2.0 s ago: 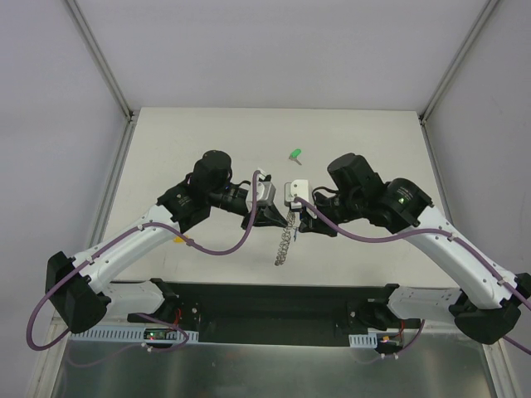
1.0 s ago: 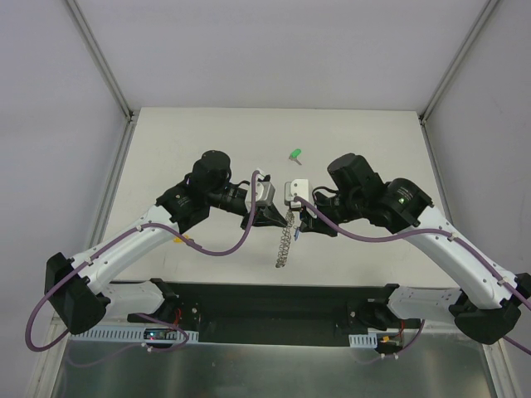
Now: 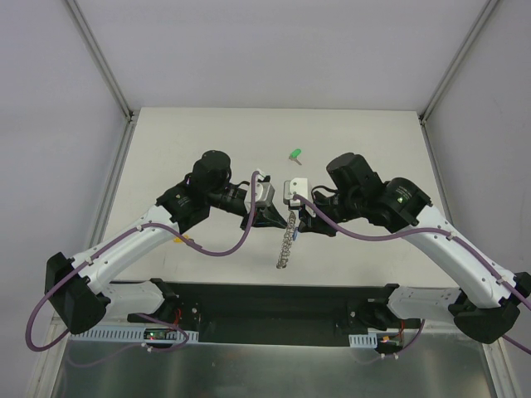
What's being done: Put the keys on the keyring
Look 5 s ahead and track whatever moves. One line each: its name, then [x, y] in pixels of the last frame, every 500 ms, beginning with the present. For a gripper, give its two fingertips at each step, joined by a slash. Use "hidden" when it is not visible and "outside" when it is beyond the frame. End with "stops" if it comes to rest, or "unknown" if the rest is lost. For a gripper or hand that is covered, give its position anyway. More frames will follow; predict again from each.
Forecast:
large metal keyring with wire loops: [287, 240] [286, 239] [285, 238] [268, 237] [246, 236] [237, 235] [235, 235] [232, 231] stops
key with solid blue tag: [295, 231] [295, 231] [295, 231] [299, 242] [304, 256] [300, 255] [291, 246] stops
robot's left gripper: [289, 224]/[288, 225] [289, 224]/[288, 225] [288, 222]/[288, 224] [277, 218]/[276, 219] [241, 219]/[241, 221] [230, 218]/[230, 219] stops
robot's right gripper: [299, 229]/[299, 229] [299, 229]/[299, 229] [299, 229]/[299, 229] [301, 228]/[301, 228] [311, 258]/[311, 258] [289, 244]/[289, 244] [283, 241]/[288, 235] [284, 238]/[289, 231] [278, 236]/[282, 230] [279, 240]/[282, 236] [282, 240]/[284, 238]

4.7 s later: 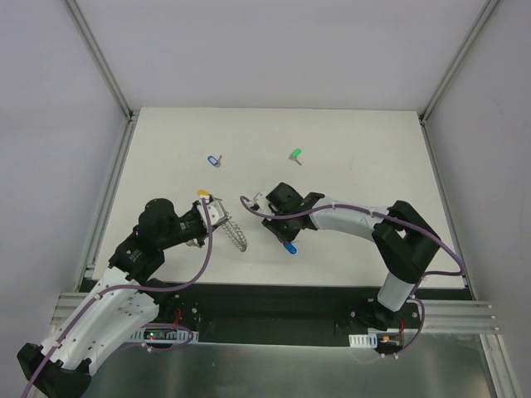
large metal keyring with wire loops: [232, 231] [231, 232] [234, 231] [240, 232] [246, 234] [250, 234] stops
key with solid blue tag: [290, 246] [290, 246] [287, 243] [279, 234] [272, 226] [266, 221] [263, 223] stops
robot's left gripper: [228, 216]/[228, 217] [228, 216]/[228, 217] [230, 219]/[231, 220] [243, 219]/[243, 220] [250, 217]/[250, 219] stops
robot's right gripper: [281, 240]/[283, 236] [283, 241]/[285, 239] [283, 236]/[283, 236] [277, 217]/[277, 217] [271, 213]/[271, 213] [264, 220]/[264, 220] [262, 220]/[262, 220] stops

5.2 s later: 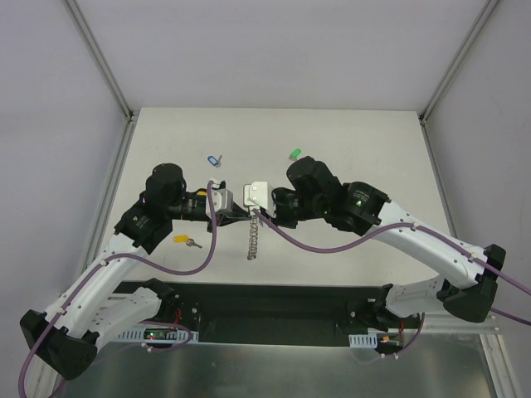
robot's right gripper: [260, 217]/[260, 216] [260, 217]/[260, 217] [260, 218]/[260, 218] [258, 221]/[258, 220] [260, 218]/[260, 218] [256, 217]/[257, 207] [273, 208]/[275, 197] [268, 211]/[269, 202] [266, 211]/[266, 206] stops

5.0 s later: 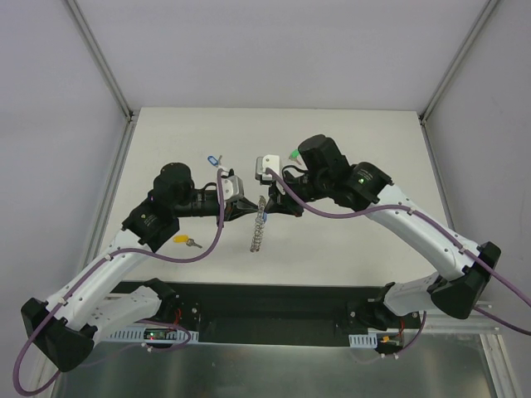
large metal keyring with wire loops: [259, 224] [260, 226] [260, 220] [254, 216] [255, 212] [257, 212] [258, 213] [256, 213] [252, 210] [254, 210] [263, 217]
key with solid blue tag: [264, 216] [265, 216] [268, 215] [259, 208] [260, 206] [260, 205] [261, 206] [260, 205] [260, 205] [265, 206] [276, 208]
robot's left gripper: [259, 207]/[260, 208] [260, 206]/[260, 208] [259, 200]/[259, 201] [255, 195]/[255, 196] [254, 193]/[255, 194] [254, 193]/[254, 193] [253, 192]/[254, 192] [253, 191]/[253, 192] [253, 189]/[254, 190] [251, 187]/[254, 192] [254, 181]/[259, 190]
robot's right gripper: [266, 210]/[266, 210] [265, 211]/[265, 211] [265, 211]/[265, 211] [263, 212]/[263, 212] [268, 208]/[271, 198] [260, 196]/[267, 184] [256, 198]/[262, 189] [258, 200]/[263, 192] [258, 198]/[259, 196] [264, 203]/[264, 202] [270, 204]/[270, 204]

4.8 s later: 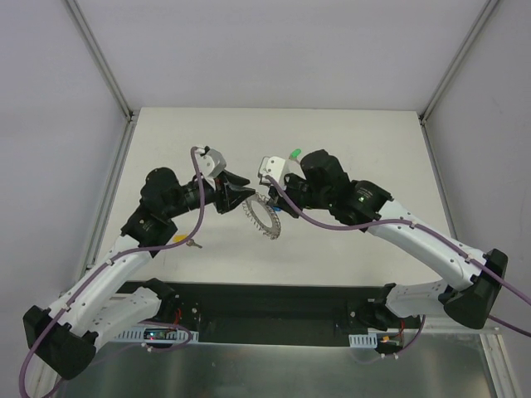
large metal keyring with wire loops: [261, 216] [266, 221] [263, 218] [262, 220] [264, 224] [263, 226] [261, 227] [257, 229] [260, 233] [259, 227] [257, 224]
robot's left gripper: [250, 180]/[255, 188] [260, 183]/[264, 191] [263, 193]/[266, 198] [264, 199]/[267, 206] [262, 199]/[263, 210] [264, 204]/[263, 210] [266, 206]/[264, 215] [266, 210]/[265, 216] [264, 213]/[264, 214] [261, 208]/[261, 209] [257, 201]/[258, 210]
robot's right gripper: [269, 202]/[269, 202] [272, 208]/[272, 208] [271, 209]/[271, 209] [270, 211]/[270, 211] [272, 214]/[272, 214] [271, 217]/[271, 217] [271, 221]/[271, 221] [269, 221]/[269, 221] [271, 221]/[271, 220] [263, 217]/[263, 217] [265, 214]/[265, 214]

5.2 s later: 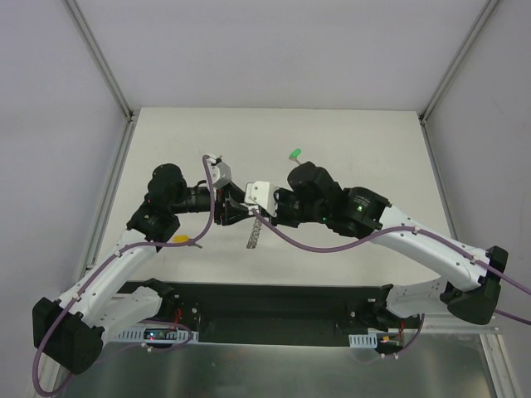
large metal keyring with wire loops: [256, 222] [263, 232] [260, 232] [256, 232] [257, 234] [258, 235] [258, 235] [254, 231] [252, 231] [247, 227] [264, 224]
robot's left gripper: [255, 199]/[257, 211] [262, 199]/[260, 211] [264, 206]/[262, 215] [265, 209]/[263, 215] [265, 211]/[263, 216] [265, 214]/[263, 220] [264, 215]/[263, 216] [261, 212]/[261, 213] [260, 211]/[260, 213] [258, 203]/[258, 204] [243, 178]/[254, 198]
robot's right gripper: [266, 211]/[266, 211] [271, 220]/[271, 220] [270, 222]/[270, 222] [269, 223]/[269, 223] [268, 223]/[268, 223] [268, 222]/[268, 222] [269, 220]/[269, 220] [268, 218]/[268, 218] [265, 220]/[265, 220] [255, 213]/[255, 213] [272, 204]/[272, 204]

